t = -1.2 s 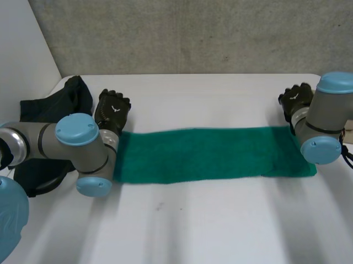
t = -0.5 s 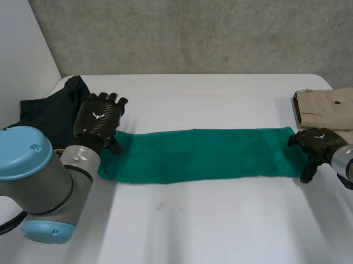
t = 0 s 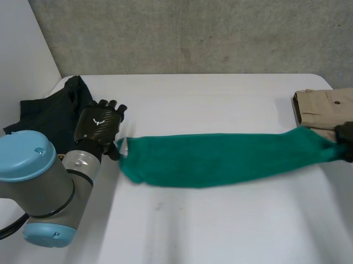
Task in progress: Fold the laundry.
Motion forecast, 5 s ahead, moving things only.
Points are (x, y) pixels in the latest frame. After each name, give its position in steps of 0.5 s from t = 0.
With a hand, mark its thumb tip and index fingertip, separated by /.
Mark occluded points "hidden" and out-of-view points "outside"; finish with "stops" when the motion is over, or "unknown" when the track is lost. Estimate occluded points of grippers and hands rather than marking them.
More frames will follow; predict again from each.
green towel: (225, 158) (237, 162) (249, 165) (256, 165) (254, 162) (262, 168) (265, 173) (255, 173) (244, 173) (234, 173) (223, 173)
left black robot hand: (117, 158)/(125, 107) (137, 169)/(143, 126) (157, 180)/(161, 144) (162, 184)/(166, 155) (146, 177)/(151, 153) (137, 180)/(145, 144) (144, 180)/(156, 134) (175, 174)/(189, 125) (199, 167)/(214, 116) (193, 161)/(207, 110) (187, 155)/(199, 104)
right black robot hand: (340, 157)/(336, 142) outside outside outside outside outside outside outside (290, 183)/(273, 133) (274, 175)/(258, 125) (259, 167)/(244, 117)

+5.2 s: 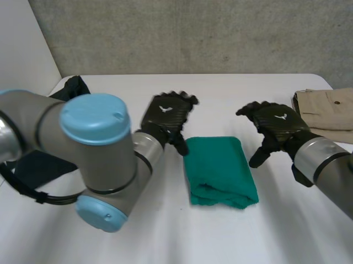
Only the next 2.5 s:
green towel: (219, 173) (219, 173) (219, 173) (219, 171) (229, 151) (285, 66)
left black robot hand: (185, 153)/(196, 101) (183, 159)/(199, 108) (182, 159)/(207, 107) (183, 156)/(215, 102) stops
right black robot hand: (253, 164)/(238, 113) (253, 169)/(237, 119) (244, 188)/(227, 139) (230, 204)/(215, 160) (243, 162)/(232, 134) (305, 67)/(297, 42)

